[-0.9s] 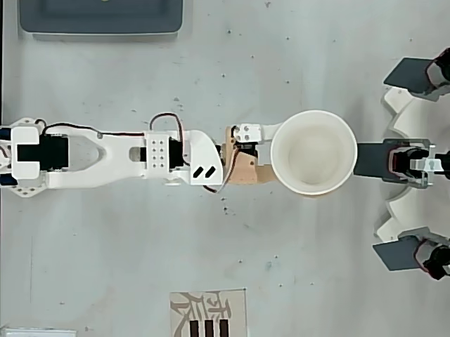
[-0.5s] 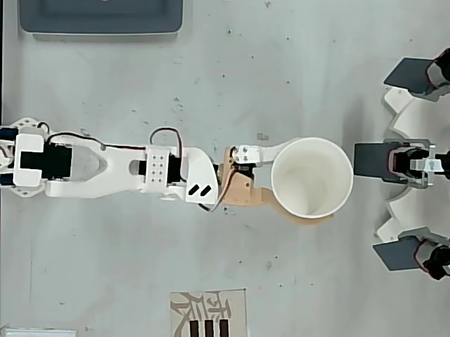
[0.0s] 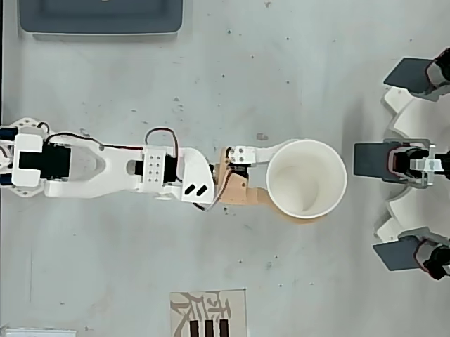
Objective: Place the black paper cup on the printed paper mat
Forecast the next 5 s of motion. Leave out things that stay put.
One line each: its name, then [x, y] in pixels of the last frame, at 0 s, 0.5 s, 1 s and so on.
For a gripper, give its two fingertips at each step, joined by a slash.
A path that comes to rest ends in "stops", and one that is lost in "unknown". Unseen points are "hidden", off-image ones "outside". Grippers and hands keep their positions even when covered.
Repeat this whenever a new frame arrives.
black paper cup with white interior: [306, 178] [286, 179] [253, 179] [220, 200] [191, 246] [163, 296] [160, 329] [177, 332] [194, 336] [200, 336] [206, 336]
gripper: [307, 187]/[308, 177] [292, 186]/[293, 177] [257, 184]/[258, 176] [225, 201]/[226, 195] [197, 251]/[199, 246] [168, 297]/[171, 293] [162, 334]/[165, 330] outside outside outside outside

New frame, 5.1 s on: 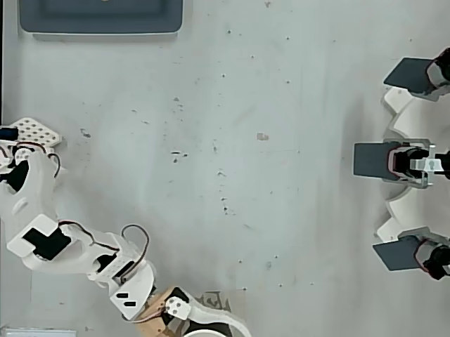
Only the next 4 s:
gripper: outside outside outside/[215, 315] outside/[193, 295] [145, 308]/[187, 260] [184, 247]/[205, 195] [210, 174]/[213, 128] [254, 162]/[254, 128] [285, 162]/[285, 139]

